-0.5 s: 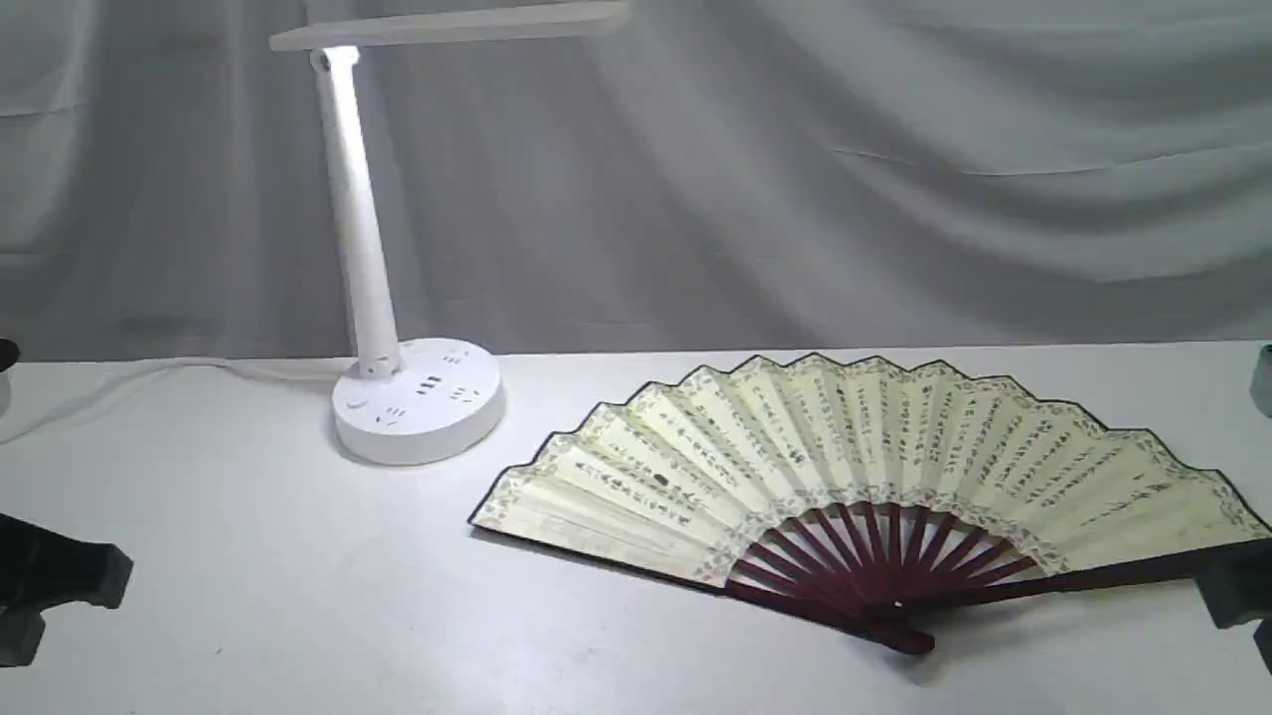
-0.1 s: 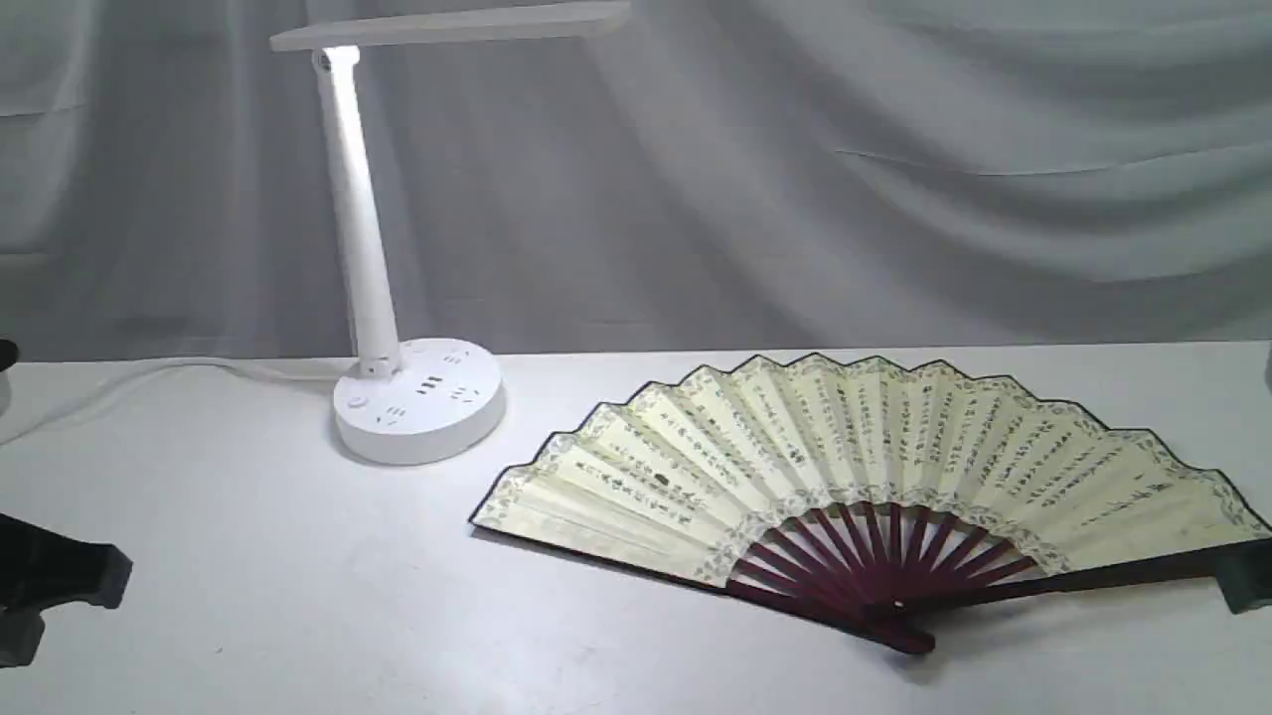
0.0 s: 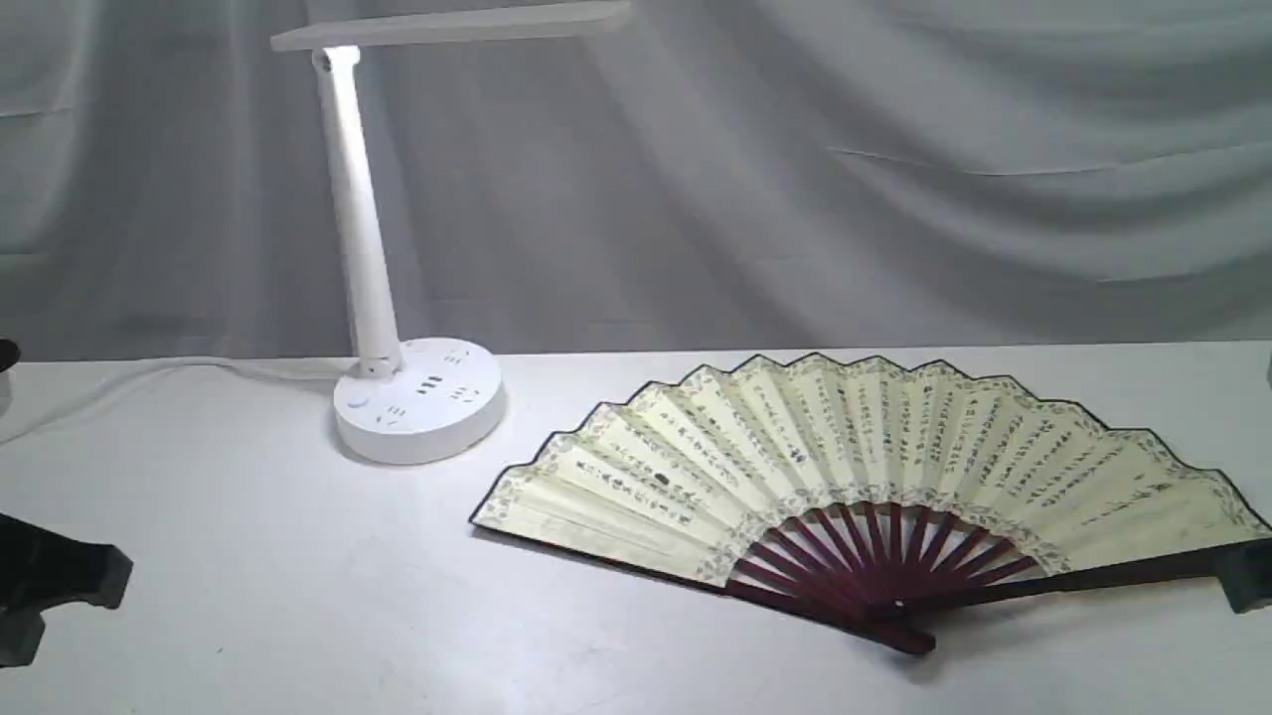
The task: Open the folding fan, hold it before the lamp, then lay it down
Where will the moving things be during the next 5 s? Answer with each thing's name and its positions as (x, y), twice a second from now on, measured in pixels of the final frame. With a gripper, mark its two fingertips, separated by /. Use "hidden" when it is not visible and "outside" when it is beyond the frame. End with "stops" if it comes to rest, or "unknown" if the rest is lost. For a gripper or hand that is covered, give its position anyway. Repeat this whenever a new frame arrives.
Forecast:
robot's left gripper: (24, 643)/(24, 643) outside outside outside outside outside outside outside outside outside outside

